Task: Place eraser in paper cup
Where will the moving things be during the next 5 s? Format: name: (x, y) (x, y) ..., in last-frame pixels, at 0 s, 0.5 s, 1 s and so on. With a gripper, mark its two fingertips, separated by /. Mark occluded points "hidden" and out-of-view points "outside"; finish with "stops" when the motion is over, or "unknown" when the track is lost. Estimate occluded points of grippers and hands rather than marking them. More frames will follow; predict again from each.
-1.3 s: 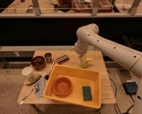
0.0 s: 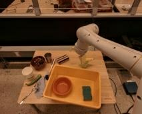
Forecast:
black and white striped eraser: (63, 59) (63, 59) (63, 59) (63, 59) (63, 59) (63, 59) (63, 59) (62, 57) (62, 54) (59, 51) (52, 49)
robot's right gripper: (81, 63)/(71, 52) (81, 63)/(71, 52) (81, 63)/(71, 52) (75, 57)/(66, 46) (70, 52)/(61, 42) (67, 59)/(58, 50) (65, 62)/(57, 55) (62, 61)/(59, 58) (61, 56)/(59, 54) (58, 49)/(56, 47) (45, 47)/(41, 45)

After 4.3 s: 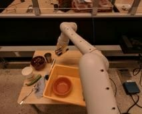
black and white striped eraser: (62, 51) (54, 50) (47, 48) (39, 49) (25, 56) (21, 65) (24, 70) (23, 71) stops
robot's right gripper: (60, 51)/(58, 50) (51, 46)/(48, 44) (45, 47)/(42, 45) (41, 49)/(37, 47) (24, 56)/(20, 55) (21, 65)/(16, 65) (25, 69)/(20, 70) (23, 70)/(19, 71) (22, 71)/(18, 71) (23, 71)/(18, 71) (29, 70)/(14, 70)

